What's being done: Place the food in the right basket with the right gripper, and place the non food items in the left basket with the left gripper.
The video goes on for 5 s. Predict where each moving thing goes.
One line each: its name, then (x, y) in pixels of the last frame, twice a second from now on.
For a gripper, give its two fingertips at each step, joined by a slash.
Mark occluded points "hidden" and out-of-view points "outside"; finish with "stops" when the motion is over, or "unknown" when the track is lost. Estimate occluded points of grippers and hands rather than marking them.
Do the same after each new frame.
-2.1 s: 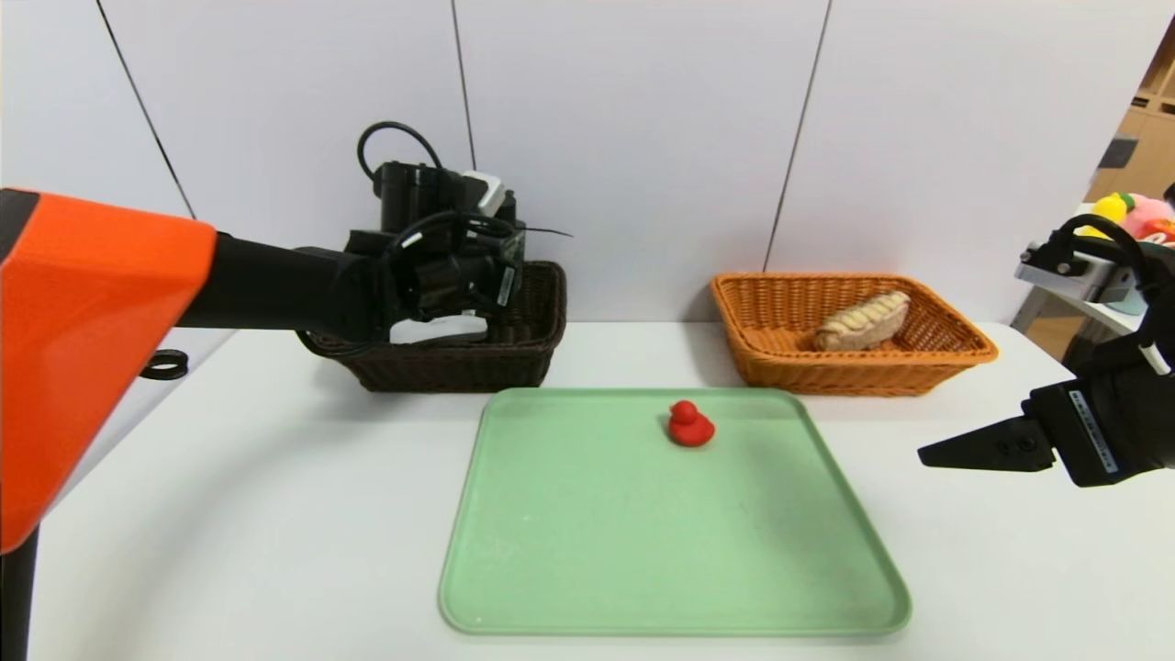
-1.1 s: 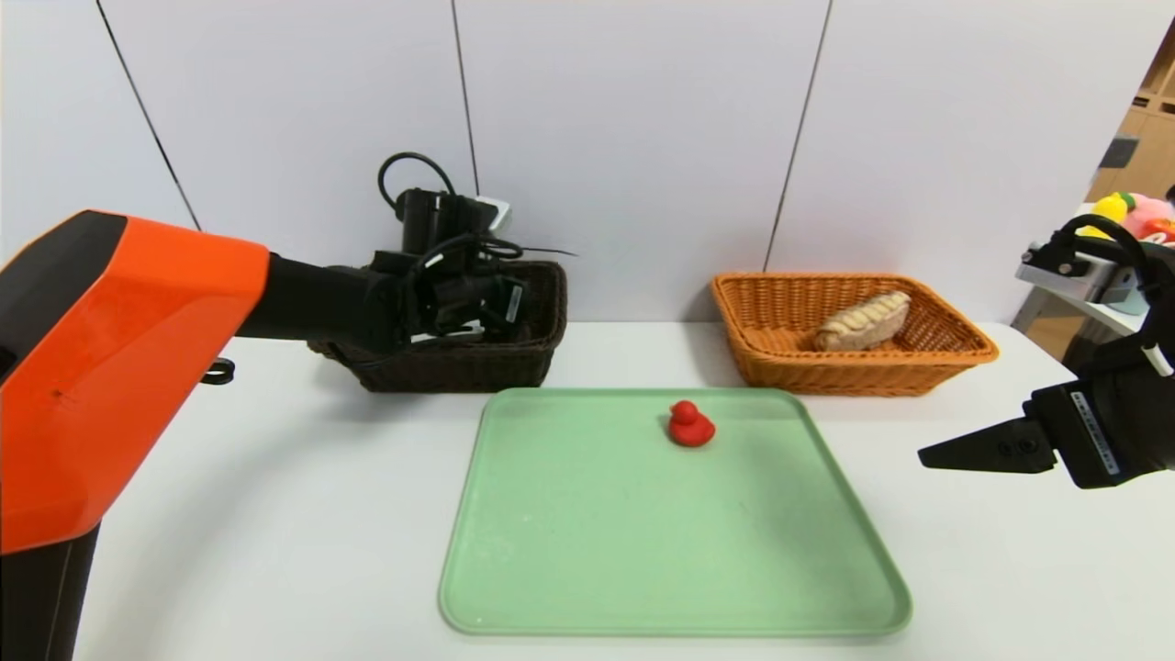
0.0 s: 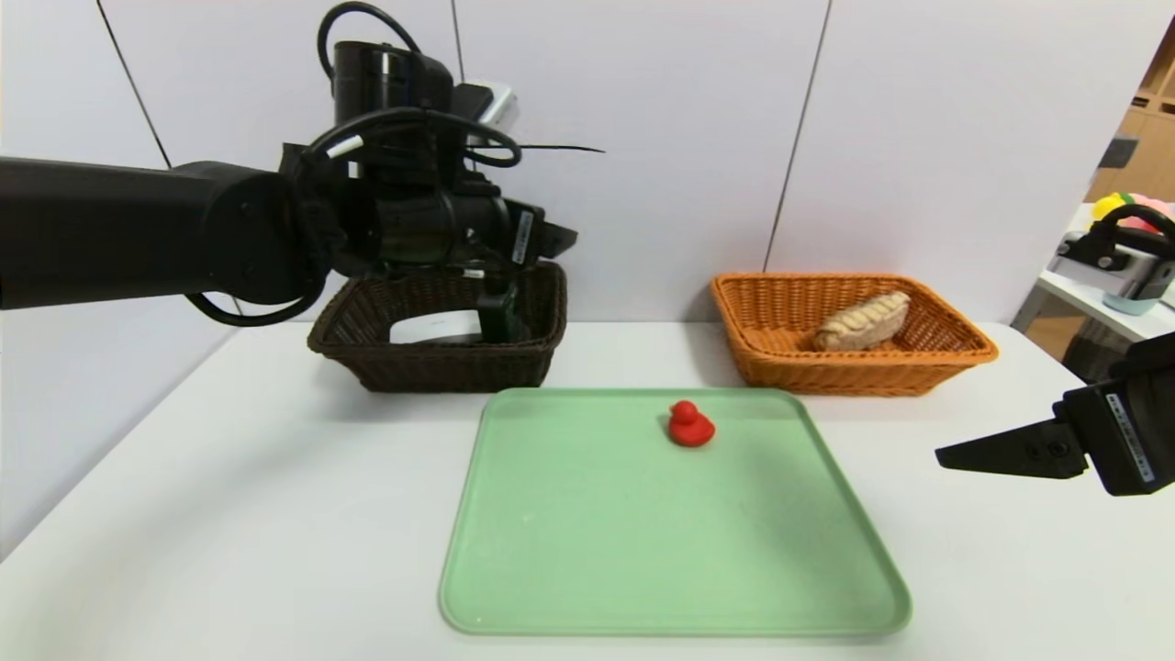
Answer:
red rubber duck: (690, 424) (690, 424) hidden hidden hidden (690, 424) (690, 424) (690, 424) (689, 424) (686, 414) (682, 390)
left gripper: (507, 231)/(576, 237) (622, 330)/(689, 341) (678, 396)/(747, 411) (683, 416)/(753, 433) (675, 418)/(743, 436) (669, 420)/(737, 438) (667, 422)/(734, 440) (666, 425)/(729, 443) (669, 426)/(715, 442) (668, 416)/(709, 431) (664, 393)/(706, 406)

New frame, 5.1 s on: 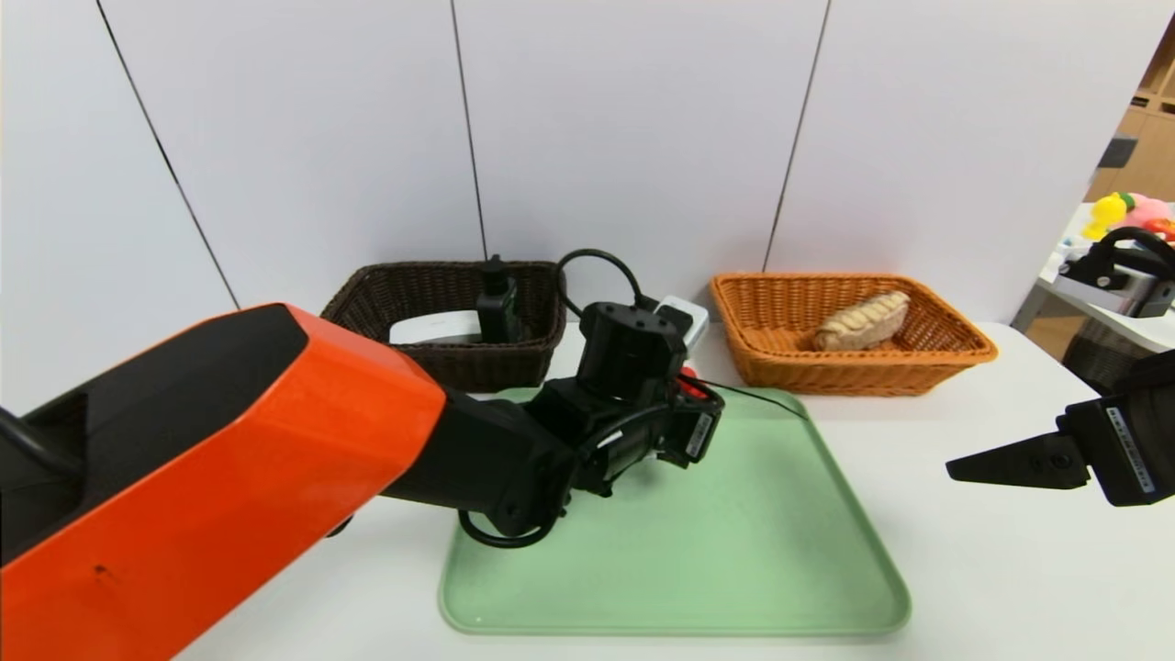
red rubber duck: (681, 382) (604, 308) (483, 241) (408, 248) hidden hidden hidden hidden hidden hidden hidden
left gripper: (663, 386)/(705, 398) (584, 313)/(626, 322) (464, 247)/(507, 252) (392, 262)/(433, 266) (396, 298)/(440, 302) (391, 290)/(451, 293) (374, 255)/(444, 259) (304, 295)/(386, 305) (188, 413)/(291, 461) (27, 512)/(151, 566) (0, 578)/(83, 639)
right gripper: (946, 466)/(953, 463) (947, 467)/(954, 463) (944, 469)/(951, 465) (943, 470)/(951, 466) (942, 470)/(949, 466) (942, 467)/(949, 463) (953, 459)/(960, 455) (996, 464)/(1064, 435) (1089, 515)/(1158, 460) outside outside

